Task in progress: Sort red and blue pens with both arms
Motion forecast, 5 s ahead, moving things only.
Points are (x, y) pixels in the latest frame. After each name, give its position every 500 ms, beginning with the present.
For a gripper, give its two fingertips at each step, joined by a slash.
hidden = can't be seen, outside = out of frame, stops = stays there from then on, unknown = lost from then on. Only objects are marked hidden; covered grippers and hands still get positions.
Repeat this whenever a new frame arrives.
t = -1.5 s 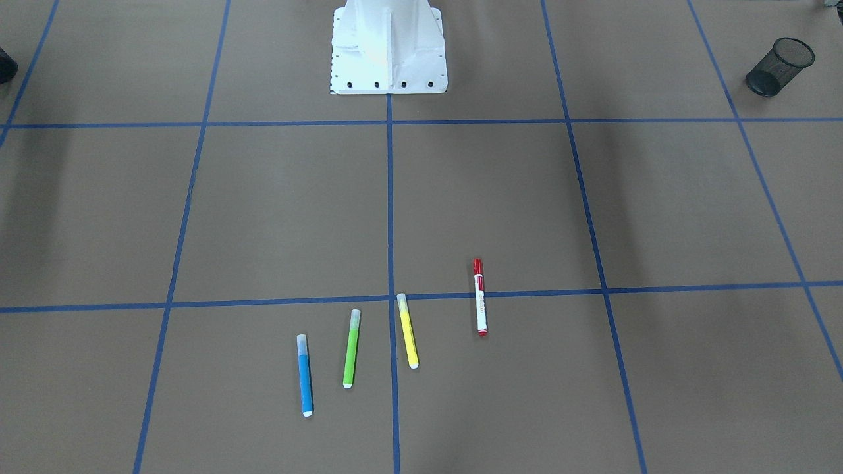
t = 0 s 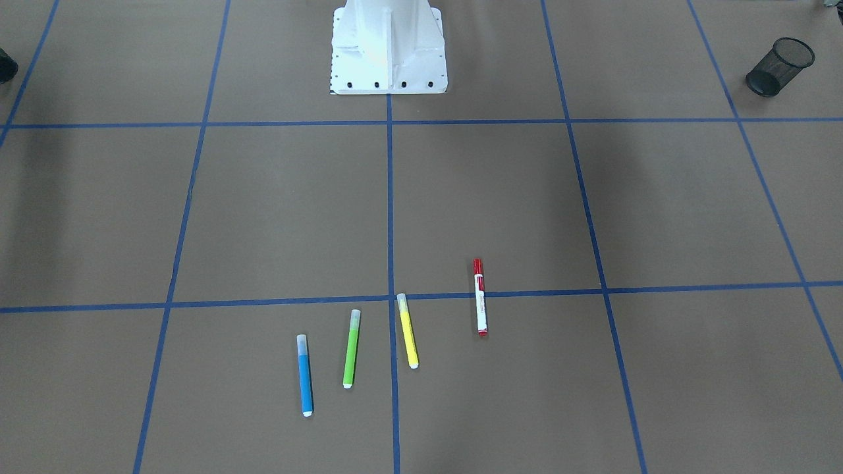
robot's left gripper: outside outside/(796, 226) (728, 269)/(672, 254) (608, 288)/(555, 279) (521, 304)/(472, 297) (497, 295)/(451, 289) (500, 288)/(455, 284) (493, 278)/(449, 275) (489, 277)/(454, 275) (485, 277)/(460, 276) (476, 274)/(469, 273)

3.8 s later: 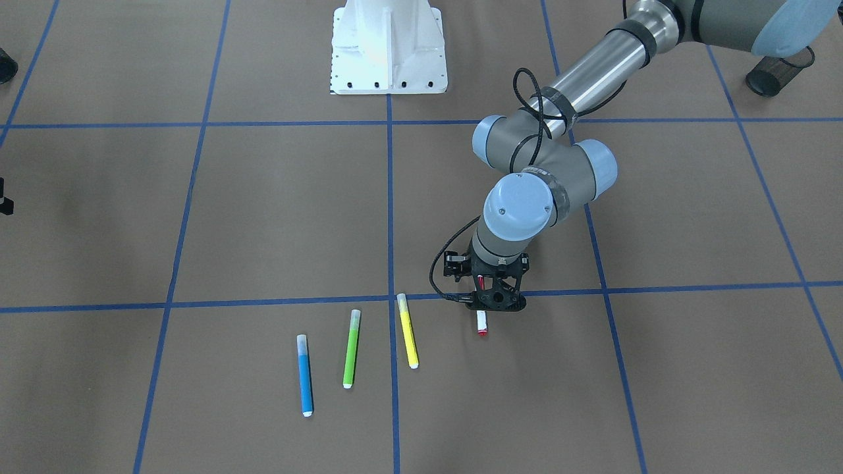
red and white marker: (479, 298) (479, 294) (479, 290) (495, 288) (550, 292) (591, 296) (612, 300) (622, 302) stops
robot's left gripper: (491, 277)/(451, 275) (486, 277)/(458, 276) (481, 276)/(465, 276) (479, 264)/(471, 263) (535, 268)/(527, 268) (594, 271)/(585, 272) (609, 275)/(601, 276) stops
robot's right gripper: outside outside outside outside (22, 200)/outside (163, 248)/(100, 259) (236, 299)/(178, 302) (247, 293)/(193, 297) (257, 285)/(205, 286) (276, 301)/(224, 300) (280, 320)/(226, 324)

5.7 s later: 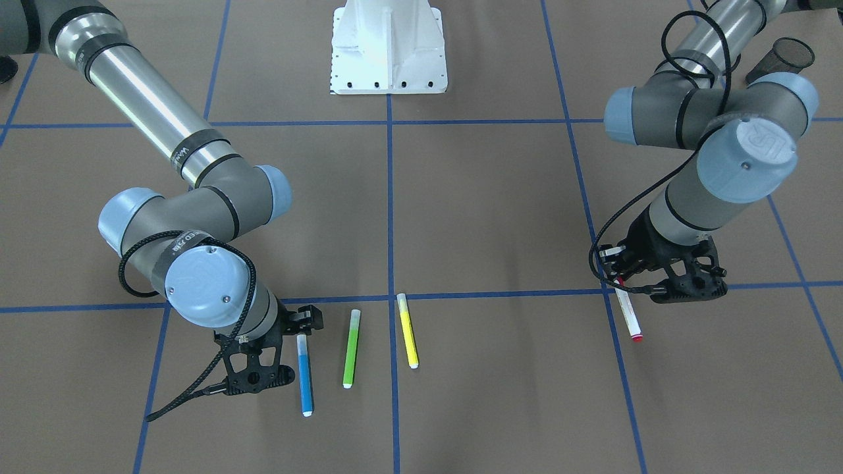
red and white marker: (626, 302) (626, 302) (625, 301) (625, 301) (624, 300) (626, 301) (628, 301) (653, 289) (685, 272) hidden hidden
blue pen: (304, 375) (304, 375) (304, 375) (304, 375) (304, 375) (299, 377) (293, 379) (195, 338) (69, 285) hidden hidden
robot's left gripper: (614, 275)/(606, 276) (614, 275)/(606, 276) (614, 275)/(606, 275) (614, 274)/(605, 275) (614, 274)/(605, 275) (613, 274)/(605, 275) (615, 275)/(606, 275) (628, 278)/(620, 278) (664, 253)/(655, 253) (760, 207)/(751, 207) (841, 153)/(832, 153)
robot's right gripper: (300, 326)/(246, 336) (314, 340)/(261, 351) (313, 342)/(266, 352) (307, 344)/(272, 351) (299, 347)/(280, 350) (296, 348)/(287, 350) (294, 350)/(284, 352) (217, 321)/(206, 323) (64, 255)/(51, 257) outside outside

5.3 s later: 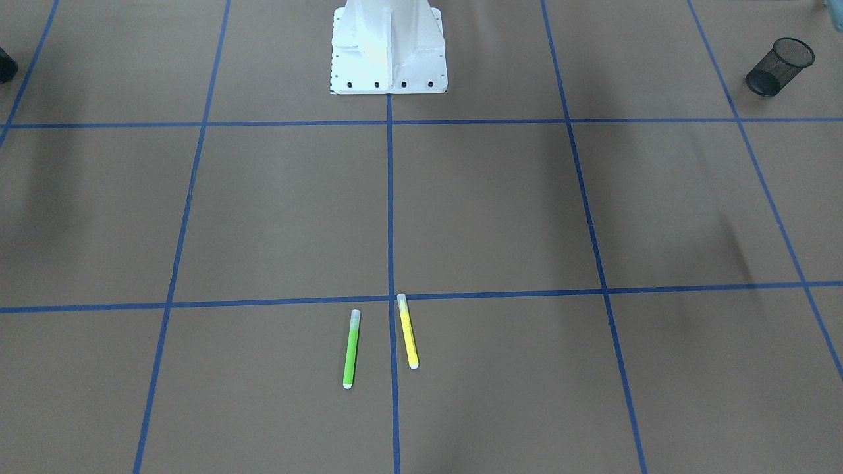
red and white marker: hidden (842, 62) (829, 49) (815, 34) (800, 19) (795, 23) (792, 27) (787, 42) (781, 61) stops
robot's left gripper: outside (842, 80)/(835, 82) (821, 36)/(817, 40) (792, 11)/(790, 15) (782, 4)/(782, 9) (778, 11)/(778, 16) (775, 14)/(775, 19) (781, 18)/(782, 30) (803, 19)/(808, 48) outside outside

